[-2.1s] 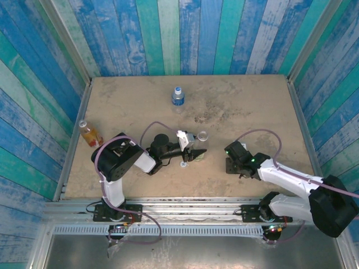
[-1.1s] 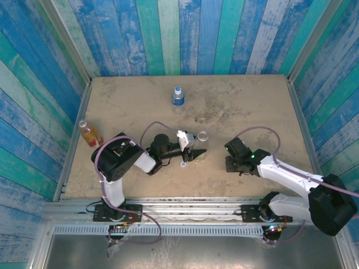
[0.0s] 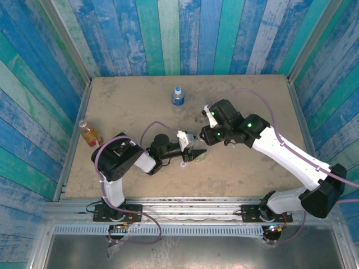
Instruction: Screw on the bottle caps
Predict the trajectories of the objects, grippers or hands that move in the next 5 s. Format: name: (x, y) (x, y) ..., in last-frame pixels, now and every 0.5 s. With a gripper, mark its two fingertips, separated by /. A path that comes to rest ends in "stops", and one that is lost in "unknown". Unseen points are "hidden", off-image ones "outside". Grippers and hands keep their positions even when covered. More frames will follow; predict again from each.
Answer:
robot's right gripper: (201, 136)/(208, 133) (199, 136)/(206, 133) (198, 137)/(206, 133) (195, 138)/(206, 131) (203, 135)/(208, 132) (204, 133)/(207, 132) (205, 134)/(207, 133) (204, 133)/(206, 132) (202, 133)/(207, 131) (204, 131)/(207, 131) (209, 140)/(212, 139)

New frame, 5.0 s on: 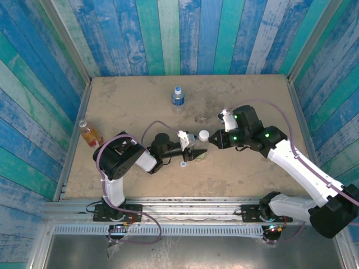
robot's right gripper: (209, 140)/(211, 139) (201, 131)/(213, 126) (199, 135)/(209, 131) (200, 135)/(207, 132) (202, 135)/(206, 130) (200, 136)/(204, 131) (201, 135)/(206, 130) (201, 135)/(206, 130) (201, 136)/(211, 127) (203, 133)/(210, 128) (206, 130)/(212, 127)

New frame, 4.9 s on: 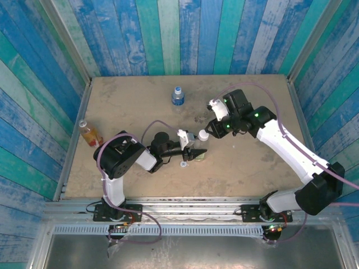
clear bottle with green label: (201, 147) (201, 147) (201, 147) (201, 147) (201, 147) (201, 147) (200, 147) (201, 151) (201, 155) (201, 155) (199, 134)
large white bottle cap: (203, 135) (203, 135) (203, 135) (203, 136) (203, 136) (203, 136) (203, 136) (205, 140) (205, 145) (204, 144) (201, 122)
robot's left gripper: (203, 140)/(206, 150) (203, 140)/(206, 150) (203, 140)/(206, 150) (203, 140)/(206, 151) (203, 140)/(206, 151) (203, 140)/(206, 151) (203, 140)/(206, 151) (207, 144)/(206, 157) (207, 149)/(206, 162) (206, 148)/(205, 161) (199, 124)/(206, 134)
robot's right gripper: (206, 130)/(211, 127) (205, 130)/(211, 127) (201, 130)/(206, 128) (203, 133)/(206, 132) (205, 135)/(208, 134) (206, 136)/(209, 135) (204, 135)/(211, 129) (204, 145)/(206, 130) (202, 151)/(200, 136) (201, 149)/(200, 140) (195, 123)/(202, 117)

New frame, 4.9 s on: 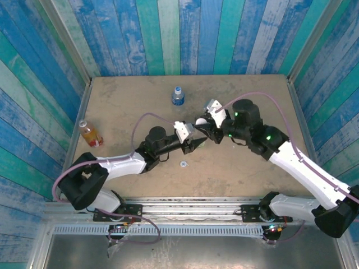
clear bottle with green label: (199, 134) (198, 132) (199, 153) (199, 157) (197, 146) (196, 136) (197, 146) (198, 152) (196, 148) (197, 140) (203, 133)
large white bottle cap: (201, 123) (200, 119) (201, 143) (201, 148) (199, 135) (199, 125) (201, 136) (202, 142) (199, 137) (199, 130) (207, 122)
robot's left gripper: (200, 126)/(206, 137) (198, 124)/(205, 134) (204, 146)/(204, 159) (205, 150)/(203, 164) (199, 135)/(203, 147) (196, 127)/(203, 137) (204, 141)/(204, 154) (204, 146)/(202, 160) (199, 138)/(202, 150) (199, 134)/(202, 147) (198, 130)/(203, 148)
robot's right gripper: (196, 127)/(201, 119) (196, 128)/(207, 117) (198, 154)/(200, 137) (197, 153)/(197, 143) (193, 134)/(198, 127) (195, 124)/(203, 119) (199, 146)/(205, 130) (198, 146)/(200, 137) (194, 136)/(198, 128) (196, 139)/(204, 123) (194, 135)/(199, 127)

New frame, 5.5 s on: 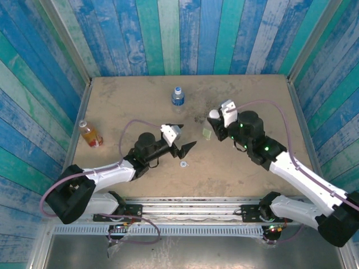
clear bottle with green label: (210, 126) (215, 103) (216, 97) stops
large white bottle cap: (214, 115) (219, 91) (220, 85) hidden (220, 85) stops
robot's left gripper: (184, 126)/(196, 142) (169, 129)/(185, 140) (162, 126)/(180, 135) (128, 117)/(148, 110) (90, 118)/(104, 103) (81, 127)/(92, 112) (77, 132)/(87, 116) (77, 135)/(88, 120) (82, 136)/(91, 124) (86, 132)/(94, 123) (119, 117)/(130, 113)
robot's right gripper: (209, 118)/(216, 114) (216, 90)/(224, 88) (212, 87)/(225, 84) (208, 84)/(224, 77) (187, 107)/(201, 96) (180, 114)/(192, 102) (179, 115)/(191, 103) (179, 115)/(191, 103) (179, 116)/(191, 104) stops

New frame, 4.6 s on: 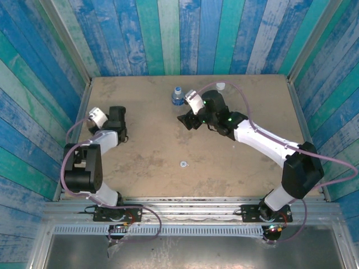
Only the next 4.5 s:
bottle with orange and red label: (97, 131) hidden (171, 132) (179, 139) stops
robot's left gripper: (90, 130)/(99, 121) (128, 116)/(140, 113) (164, 122)/(175, 128) (176, 129)/(185, 139) (172, 129)/(185, 143) (173, 125)/(187, 138) (171, 127)/(185, 138) (172, 128)/(184, 137) (176, 129)/(186, 138) (178, 129)/(187, 137)
robot's right gripper: (178, 118)/(190, 106) (181, 118)/(193, 106) (190, 126)/(202, 114) (194, 133)/(206, 121) (193, 133)/(206, 122) (192, 140)/(204, 128) (191, 144)/(202, 133) (190, 144)/(202, 133) (190, 144)/(202, 133) (189, 148)/(201, 136)

